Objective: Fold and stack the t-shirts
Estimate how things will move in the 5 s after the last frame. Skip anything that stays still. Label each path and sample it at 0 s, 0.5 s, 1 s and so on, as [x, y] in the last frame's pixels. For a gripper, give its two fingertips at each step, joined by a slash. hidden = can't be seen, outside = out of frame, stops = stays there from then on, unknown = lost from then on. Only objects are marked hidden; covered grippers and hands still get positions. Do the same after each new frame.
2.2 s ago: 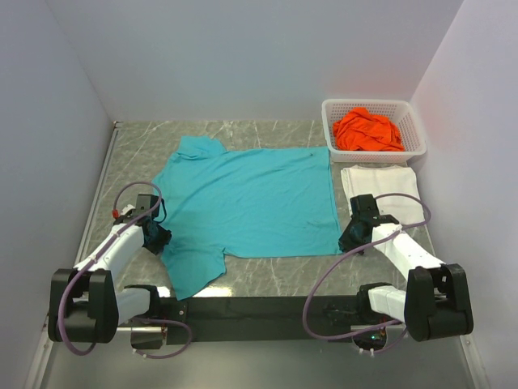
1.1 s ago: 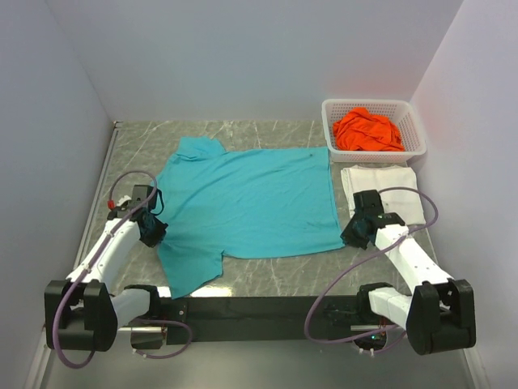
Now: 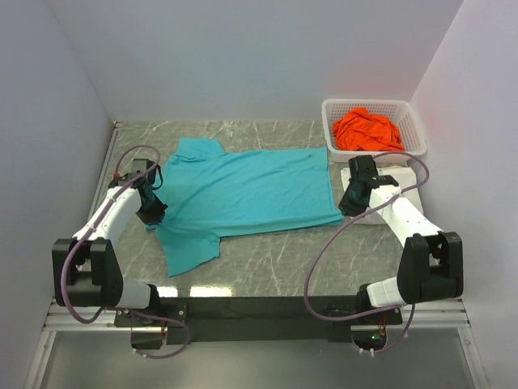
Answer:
robot's left gripper: [158, 223]/[159, 222] [160, 218]/[161, 217] [161, 217]/[161, 216] [159, 218]/[159, 218] [154, 223]/[163, 216] [139, 219]/[160, 199] [166, 254]/[185, 239] [169, 262]/[187, 248] [174, 259]/[178, 255] [175, 249]/[175, 249] [177, 219]/[177, 219]
robot's right gripper: [345, 213]/[345, 213] [342, 214]/[342, 214] [340, 209]/[340, 209] [338, 207]/[338, 207] [333, 207]/[336, 208] [313, 188]/[328, 192] [231, 241]/[242, 234] [213, 254]/[220, 243] [209, 253]/[214, 245] [211, 252]/[211, 252] [220, 233]/[222, 231]

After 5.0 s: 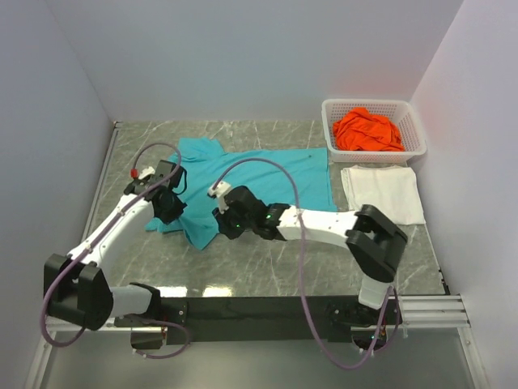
robot's left gripper: [177, 217]/[177, 217] [184, 192]/[184, 192] [190, 183]/[190, 183] [193, 179]/[193, 179] [192, 180]/[192, 180] [189, 179]/[189, 179] [188, 179]/[188, 179] stops
robot's right gripper: [220, 231]/[223, 228] [240, 230]/[253, 219] [245, 229]/[259, 219] [252, 225]/[264, 217] [253, 222]/[259, 216] [247, 222]/[251, 217] [253, 210]/[253, 210] [256, 204]/[256, 203] [259, 198]/[260, 197] [276, 203]/[281, 199] [286, 214]/[289, 210]

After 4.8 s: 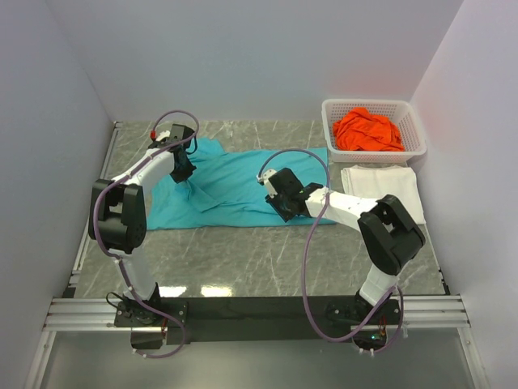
robot's left gripper: [185, 179]/[185, 179] [185, 179]/[185, 179] [185, 179]/[185, 179] [185, 179]/[185, 179] [183, 180]/[183, 180] [179, 181]/[179, 181] [178, 181]/[180, 180] [154, 184]/[170, 168] [150, 225]/[157, 218] [146, 231]/[153, 223] [139, 228]/[154, 210]
robot's right gripper: [284, 214]/[288, 210] [286, 214]/[288, 212] [290, 209]/[290, 209] [291, 202]/[291, 202] [292, 194]/[296, 191] [309, 196]/[317, 196] [323, 205]/[330, 208] [325, 200]/[331, 203] [322, 211]/[327, 214] [330, 215]/[334, 217] [331, 214]/[337, 217]

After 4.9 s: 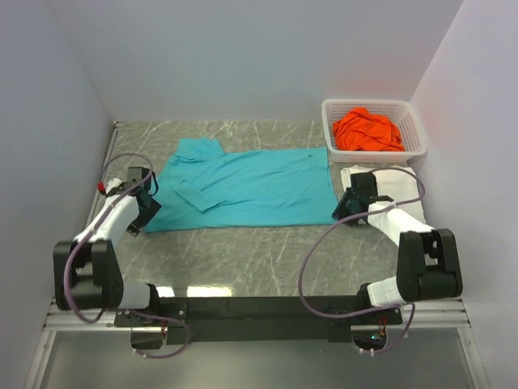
robot's left gripper: [137, 231]/[151, 216] [181, 212]/[194, 194] [193, 213]/[204, 198] [201, 205]/[211, 191] [212, 189]/[220, 178] [201, 189]/[211, 176] [201, 210]/[206, 203] [205, 211]/[206, 208] [209, 186]/[210, 185] [221, 183]/[223, 183] [218, 184]/[234, 181]
robot's right gripper: [333, 216]/[338, 219] [312, 207]/[325, 210] [312, 206]/[325, 209] [312, 207]/[325, 209] [312, 208]/[326, 210] [312, 209]/[325, 210] [312, 209]/[324, 210] [312, 209]/[324, 210] [312, 211]/[324, 212] stops

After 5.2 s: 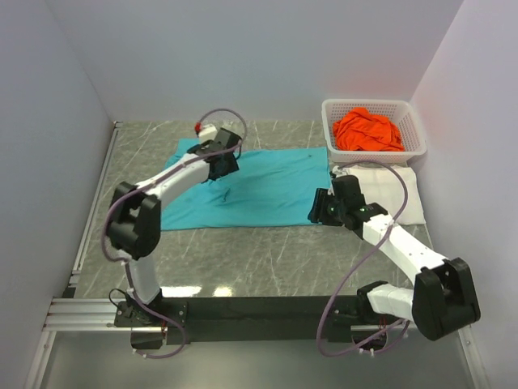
teal t-shirt: [239, 187] [239, 188] [240, 190] [240, 203] [239, 213] stops
robot's left gripper: [207, 176]/[227, 168] [161, 218]/[175, 208] [160, 226]/[173, 215] [158, 243]/[167, 228] [139, 251]/[151, 229] [141, 194]/[159, 181] [157, 183]/[174, 177] [163, 184]/[175, 180] [164, 181]/[176, 177] [167, 180]/[173, 178] [162, 183]/[175, 179]
robot's right gripper: [309, 217]/[321, 218] [309, 214]/[320, 216] [309, 226]/[320, 227] [311, 245]/[323, 247] [315, 247]/[329, 248] [318, 184]/[327, 186] [324, 179]/[333, 181] [325, 177]/[333, 179] [326, 172]/[334, 173] [326, 174]/[335, 174] [313, 176]/[321, 177]

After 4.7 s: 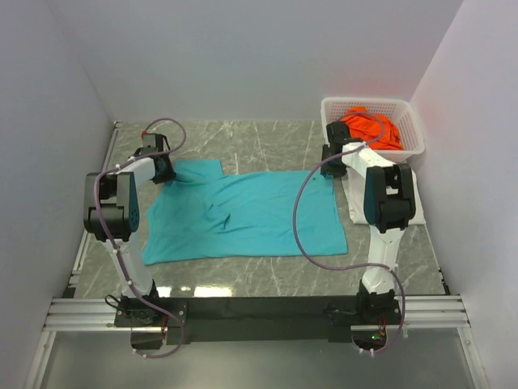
teal t-shirt: [239, 213] [239, 213] [239, 213] [237, 218] [233, 225] stops
robot's left gripper: [166, 181]/[172, 179] [152, 185]/[174, 175] [126, 198]/[151, 182] [119, 204]/[143, 187] [126, 203]/[150, 187] [141, 214]/[162, 204] [146, 211]/[164, 204] [146, 212]/[164, 204] [146, 211]/[164, 204] [147, 211]/[163, 204] [150, 208]/[163, 203]
robot's right gripper: [326, 176]/[334, 177] [265, 178]/[274, 176] [200, 241]/[206, 233] [199, 263]/[203, 254] [201, 267]/[206, 257] [275, 179]/[283, 176] [308, 175]/[315, 174] [310, 171]/[318, 170] [312, 173]/[320, 172] [314, 176]/[314, 176] [314, 175]/[314, 175]

